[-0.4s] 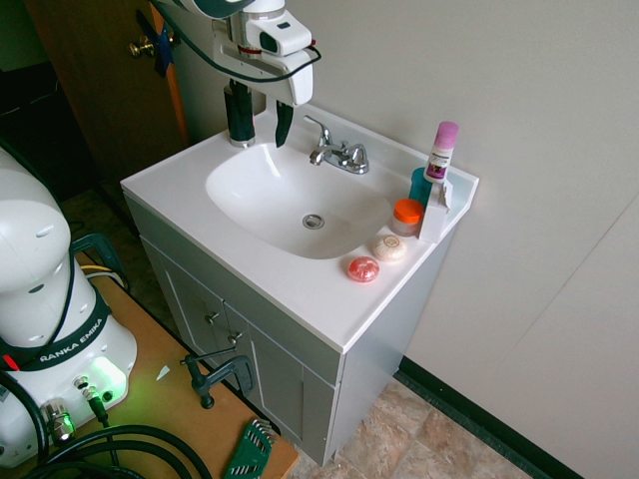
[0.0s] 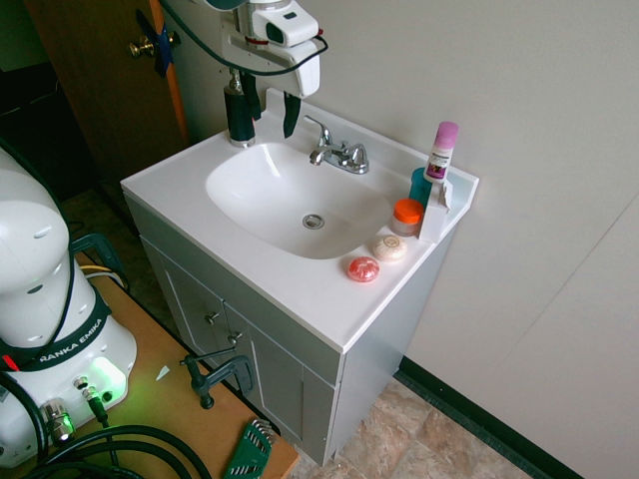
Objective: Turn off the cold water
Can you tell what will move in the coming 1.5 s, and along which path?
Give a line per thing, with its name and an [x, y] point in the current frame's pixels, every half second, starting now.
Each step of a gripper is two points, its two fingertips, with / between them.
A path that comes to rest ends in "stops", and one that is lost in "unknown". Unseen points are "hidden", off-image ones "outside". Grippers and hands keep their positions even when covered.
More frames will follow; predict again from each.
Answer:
gripper: [290, 129]/[261, 112] [351, 141]/[326, 127] [370, 164]/[345, 151] [397, 164]/[371, 153]

